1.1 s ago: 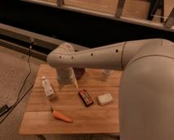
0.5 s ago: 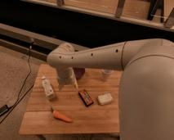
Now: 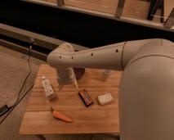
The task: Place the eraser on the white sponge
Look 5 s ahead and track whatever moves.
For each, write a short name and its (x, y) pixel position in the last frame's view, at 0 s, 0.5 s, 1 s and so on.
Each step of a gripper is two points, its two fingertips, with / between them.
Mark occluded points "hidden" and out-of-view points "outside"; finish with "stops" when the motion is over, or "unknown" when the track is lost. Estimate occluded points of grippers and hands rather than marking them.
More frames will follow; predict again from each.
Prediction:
robot's right gripper: (61, 92)/(78, 90) (61, 92)/(78, 90) (61, 92)/(78, 90) (65, 92)/(82, 90) (71, 93)/(87, 88) (77, 94)/(91, 88) (79, 97)/(91, 90) (78, 97)/(90, 90) (78, 99)/(89, 92) (79, 100)/(86, 96) (82, 97)/(83, 97)

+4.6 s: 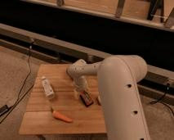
black eraser with orange label: (86, 98) (87, 97) (88, 96) (91, 95) (97, 94) (103, 96) (106, 95) (109, 95) (106, 96) (105, 98) (107, 98)
robot's right gripper: (80, 99)/(85, 96) (82, 97)/(83, 97) (85, 95)/(86, 95) (89, 92)/(90, 92) (96, 91)/(97, 90) (102, 93)/(103, 93) (105, 93)/(106, 92) (106, 92)/(107, 92) (104, 93)/(105, 93) (103, 96)/(105, 95) (99, 97)/(110, 94)

